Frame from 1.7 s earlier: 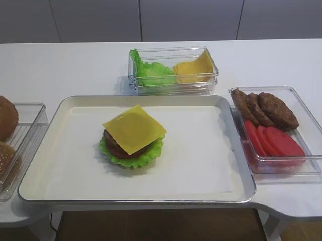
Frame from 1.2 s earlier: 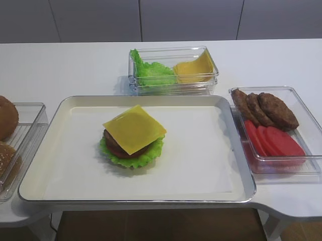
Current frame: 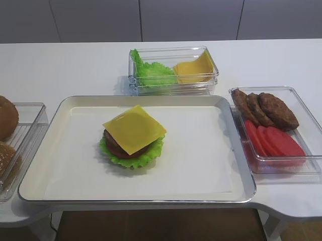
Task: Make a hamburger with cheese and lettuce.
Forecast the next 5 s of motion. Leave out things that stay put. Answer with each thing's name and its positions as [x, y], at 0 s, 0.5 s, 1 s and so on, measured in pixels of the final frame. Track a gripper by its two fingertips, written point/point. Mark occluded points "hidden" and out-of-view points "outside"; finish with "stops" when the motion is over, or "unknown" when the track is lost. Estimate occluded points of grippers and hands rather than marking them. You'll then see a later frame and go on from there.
sesame top bun: [1, 161] [1, 160] [1, 160] [1, 161] [0, 161] [0, 162] hidden hidden hidden hidden [32, 97]
robot's left gripper: outside outside outside outside outside outside outside outside outside outside [13, 92]/[23, 85]

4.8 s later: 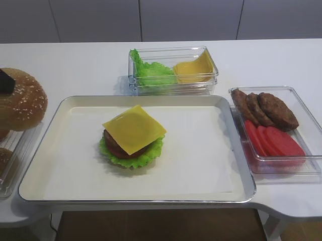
sesame top bun: [16, 99] [66, 93] [104, 94] [121, 99] [129, 106] [130, 114] [130, 116] [132, 118] stops
robot's left gripper: outside/[7, 87] [53, 90]/[60, 83] [91, 89]/[97, 80] [109, 99]/[114, 91] [118, 103]/[124, 96] [118, 113]/[124, 106] [118, 114]/[123, 107] [122, 116]/[127, 110] stops

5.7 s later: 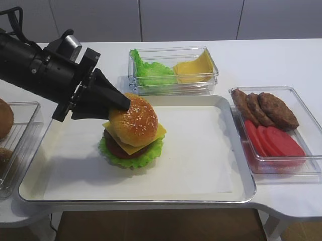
sesame top bun: [133, 119] [131, 119] [128, 119] [128, 120] [127, 122] [127, 122] [125, 124] [123, 125] [123, 127] [122, 127] [122, 129]
robot's left gripper: [121, 118]/[128, 110] [117, 118]/[124, 110] [117, 118]/[124, 110] [116, 119]/[124, 110] [115, 121]/[123, 111] [114, 122]/[124, 111] [109, 128]/[120, 117] [107, 128]/[119, 117] [104, 128]/[117, 118] [102, 129]/[118, 117] [97, 132]/[116, 118]

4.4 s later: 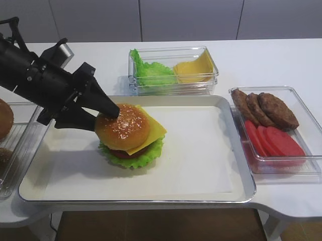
robot's left gripper: [103, 128]/[117, 117] [99, 130]/[118, 116] [95, 134]/[114, 121] [83, 116]/[105, 104] [54, 114]/[79, 108] [34, 96]/[60, 93] [4, 63]/[34, 63] [13, 93]/[41, 96] [31, 114]/[42, 116] [50, 134]/[58, 136] [66, 151]/[74, 153]

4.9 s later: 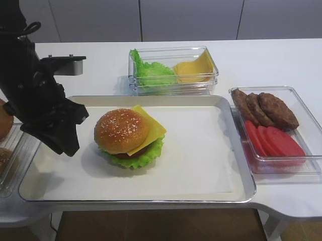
sesame top bun: [121, 131] [121, 131] [121, 131] [122, 131] [123, 131] [123, 130] [126, 129] [129, 128] [132, 127] stops
burger stack with cheese, patty and lettuce: [132, 138] [132, 138] [132, 138] [133, 138] [133, 138] [134, 137] [136, 136] [138, 135] [140, 134] stops
white paper sheet: [140, 150] [140, 150] [140, 150] [140, 149] [141, 149] [142, 149] [143, 148] [145, 147] [147, 146] stops
robot's left gripper: [64, 149]/[73, 151] [75, 157]/[83, 159] [80, 147]/[88, 149] [80, 147]/[88, 148] [86, 145]/[94, 146] [80, 148]/[88, 150] [84, 151]/[91, 152] [100, 145]/[108, 146] [86, 149]/[94, 152] [80, 140]/[88, 142] [57, 137]/[66, 139]

